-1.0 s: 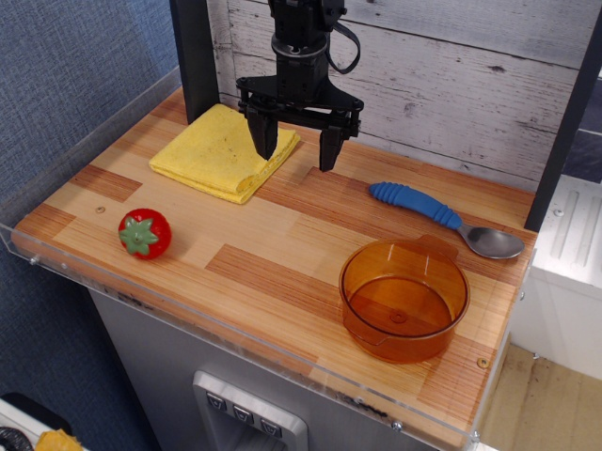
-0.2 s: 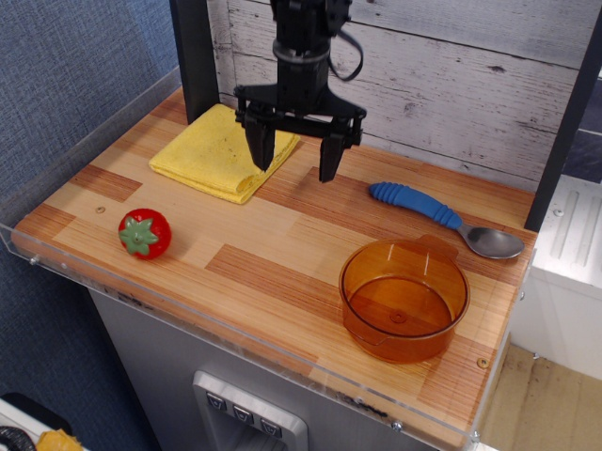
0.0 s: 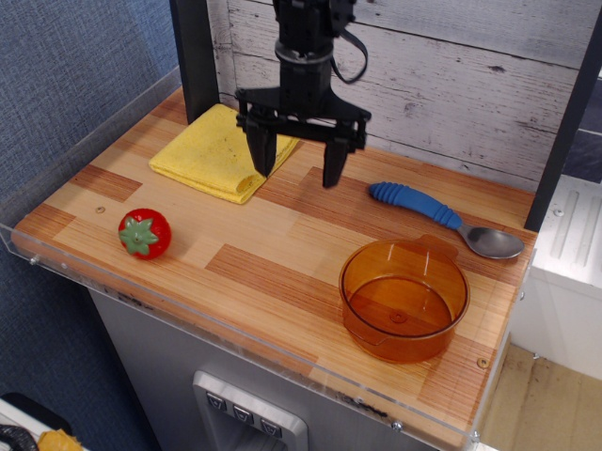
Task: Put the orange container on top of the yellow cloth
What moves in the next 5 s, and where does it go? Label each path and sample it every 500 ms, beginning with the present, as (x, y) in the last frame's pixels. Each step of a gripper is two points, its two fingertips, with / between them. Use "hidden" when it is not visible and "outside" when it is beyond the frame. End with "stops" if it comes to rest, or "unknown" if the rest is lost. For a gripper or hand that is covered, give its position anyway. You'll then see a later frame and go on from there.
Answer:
orange transparent pot: (404, 300) (404, 300) (404, 300) (404, 300) (407, 302) (412, 286) (405, 256) (354, 196) (295, 140) (242, 124) (222, 123)
black robot gripper: (264, 176)/(329, 187) (298, 214)/(368, 231) (329, 255)/(403, 279) (323, 288)/(394, 314) (333, 307)/(379, 325) (339, 298)/(364, 303) (335, 271)/(356, 269) (291, 220)/(310, 218) (241, 172)/(258, 168) (193, 160)/(209, 155) (178, 162)/(193, 157)

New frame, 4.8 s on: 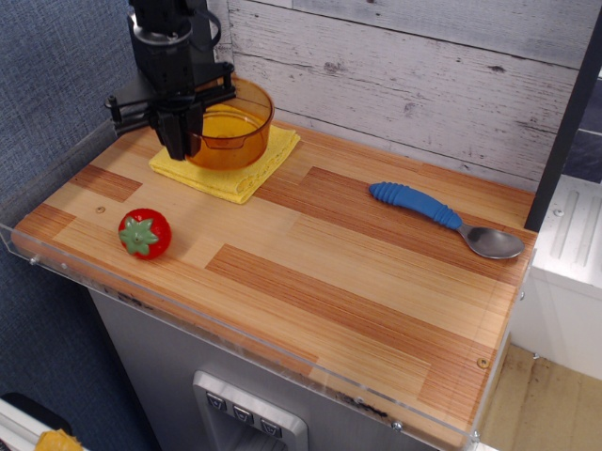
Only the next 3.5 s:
orange transparent pot: (225, 121) (217, 126) (210, 131) stops
black robot gripper: (179, 160)/(194, 155) (178, 165)/(192, 159) (176, 171)/(191, 164) (168, 161)/(196, 151) (154, 141)/(206, 127) (185, 121)/(255, 112) (252, 136)/(330, 139) (332, 152)/(412, 163)

